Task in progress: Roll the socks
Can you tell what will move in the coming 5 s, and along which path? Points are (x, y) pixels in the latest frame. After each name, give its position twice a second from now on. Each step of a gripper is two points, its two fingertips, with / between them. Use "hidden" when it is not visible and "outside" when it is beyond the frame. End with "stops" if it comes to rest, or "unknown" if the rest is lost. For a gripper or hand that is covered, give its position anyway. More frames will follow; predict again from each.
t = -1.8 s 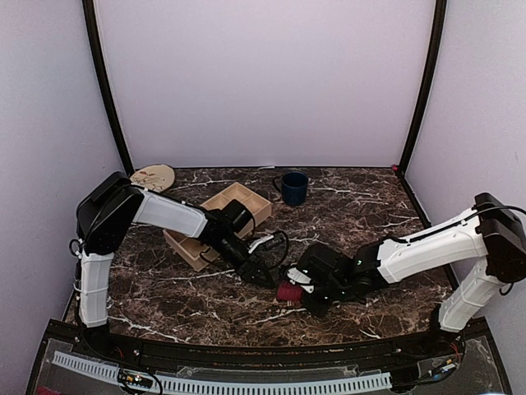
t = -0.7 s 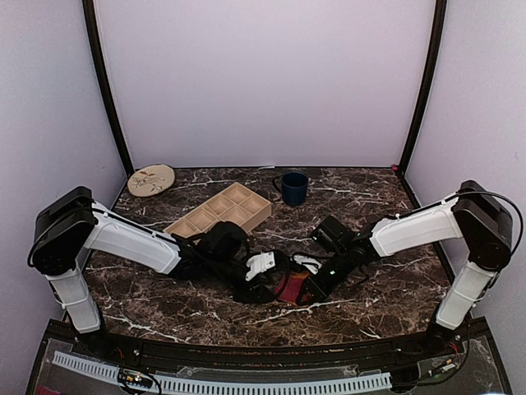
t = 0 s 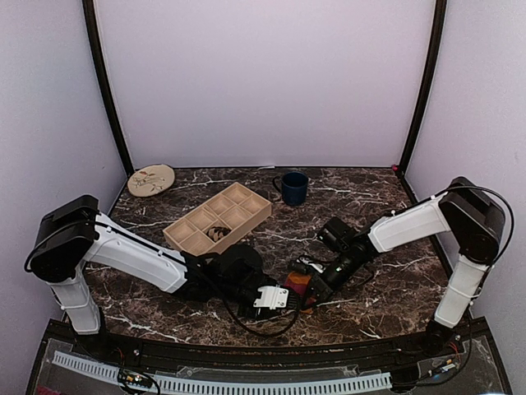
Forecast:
robot's left gripper: (283, 294)/(280, 313) (286, 289)/(282, 307) (288, 296)/(283, 313) (289, 300)/(284, 313) (287, 306)/(284, 315) (292, 307)/(289, 314) (289, 301)/(288, 307) (288, 301)/(287, 306) (283, 301)/(283, 304) stops
robot's right gripper: (302, 308)/(303, 308) (303, 311)/(304, 311) (304, 311)/(304, 311) (304, 312)/(305, 312) (304, 312)/(306, 312) (304, 310)/(310, 309) (306, 296)/(315, 293) (318, 278)/(328, 274) (315, 286)/(324, 278) (306, 303)/(314, 290) (299, 307)/(304, 293)

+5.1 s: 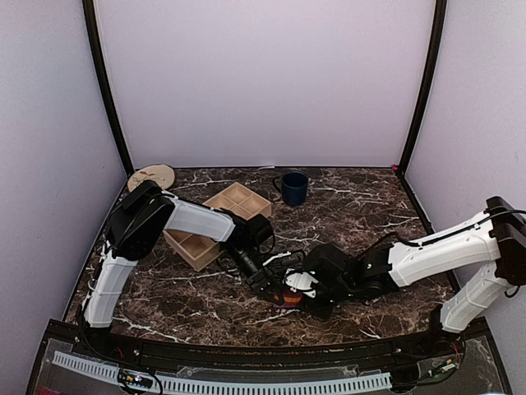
purple and orange striped sock: (290, 295) (288, 296) (284, 296) (282, 295) (281, 295) (278, 296) (271, 299) (266, 299) (264, 299) (265, 301) (267, 303)
robot's left gripper: (280, 302)/(280, 303) (280, 302)/(280, 303) (278, 301)/(278, 302) (271, 300)/(273, 301) (266, 295)/(268, 297) (255, 292)/(259, 295) (234, 281)/(240, 288) (240, 284)/(245, 297) (245, 292)/(249, 309) (253, 295)/(255, 313) (257, 302)/(257, 319)
robot's right gripper: (297, 308)/(303, 294) (296, 309)/(300, 297) (294, 304)/(295, 301) (291, 303)/(292, 301) (289, 303)/(290, 301) (289, 304)/(290, 302) (283, 308)/(283, 307) (273, 309)/(274, 308) stops

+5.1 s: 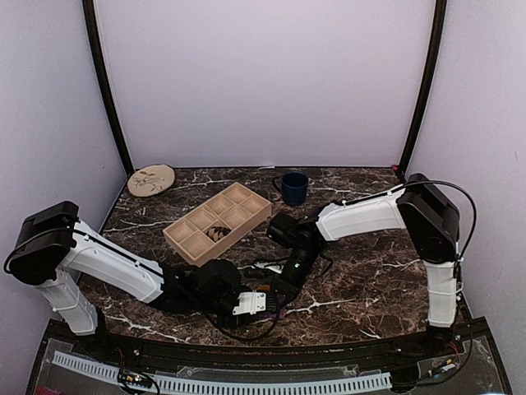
purple and orange striped sock: (267, 303) (268, 303) (268, 303) (272, 303) (270, 306) (265, 307) (262, 310) (260, 312) (258, 313) (256, 311) (253, 309)
robot's left gripper: (257, 302)/(257, 319) (261, 309)/(260, 314) (261, 309)/(261, 313) (262, 313)/(262, 316) (256, 315)/(256, 318) (256, 316)/(256, 317) (253, 317)/(253, 318) (253, 317)/(253, 318) (252, 317)/(252, 317) (250, 316)/(250, 317) (246, 309)/(248, 311)
robot's right gripper: (272, 311)/(273, 311) (274, 312)/(274, 311) (274, 308)/(278, 305) (282, 301)/(288, 296) (296, 286)/(304, 279) (291, 298)/(298, 286) (281, 314)/(286, 299) (268, 324)/(271, 307) (267, 326)/(268, 308) (264, 317)/(265, 311) (263, 314)/(263, 310)

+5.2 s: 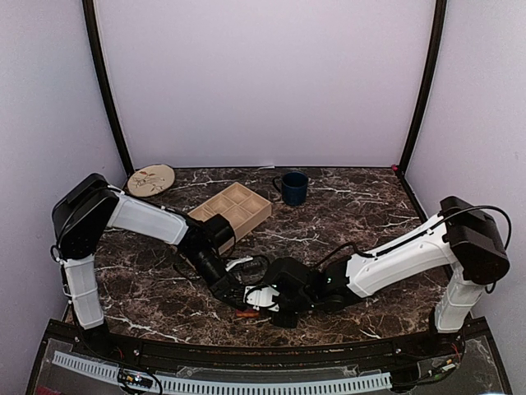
purple and orange striped sock: (251, 308) (251, 307) (250, 307) (250, 307) (250, 308) (251, 309) (254, 309) (256, 310) (260, 310) (265, 308) (272, 308)
robot's left gripper: (241, 305)/(243, 308) (229, 292)/(233, 296) (214, 274)/(220, 283) (229, 289)/(234, 302) (240, 295)/(242, 310) (247, 300)/(248, 315) (248, 302)/(248, 318) (252, 303)/(252, 319) (256, 304)/(256, 319) (258, 308)/(258, 316) (265, 309)/(266, 316)
robot's right gripper: (262, 314)/(263, 309) (261, 314)/(262, 310) (257, 313)/(258, 310) (257, 312)/(257, 309) (258, 314)/(259, 311) (259, 313)/(260, 311) (259, 313)/(260, 311) (260, 314)/(261, 312) (262, 313)/(263, 312) (265, 312)/(266, 311) (272, 312)/(276, 307)

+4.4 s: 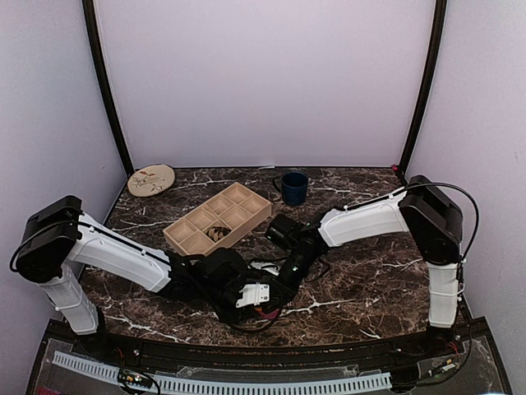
purple and orange striped sock: (265, 309) (271, 308) (274, 307) (274, 305) (244, 250) (211, 215) (178, 217) (179, 227) stops
robot's left gripper: (258, 308)/(258, 316) (265, 308)/(265, 316) (266, 311)/(267, 317) (266, 306)/(268, 311) (244, 252)/(249, 256) (200, 211)/(205, 212) (173, 217)/(178, 218) (173, 225)/(178, 226) (177, 227)/(182, 229) (181, 230)/(186, 232) (181, 232)/(188, 233)
robot's right gripper: (265, 312)/(266, 311) (271, 312)/(274, 307) (280, 306)/(287, 300) (287, 280)/(297, 274) (291, 269)/(302, 262) (286, 262)/(297, 256) (284, 261)/(295, 254) stops

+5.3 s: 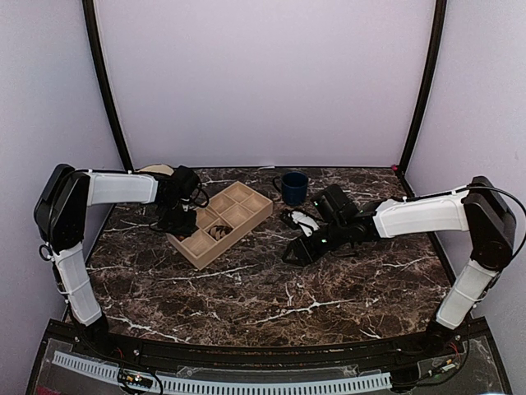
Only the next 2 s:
robot's left gripper: (178, 231)/(191, 233) (178, 231)/(192, 232) (177, 214)/(192, 214) (138, 170)/(160, 167) (113, 180)/(140, 177)
robot's right gripper: (283, 260)/(294, 253) (283, 260)/(293, 253) (283, 260)/(293, 253) (297, 236)/(312, 230) (342, 199)/(371, 198)

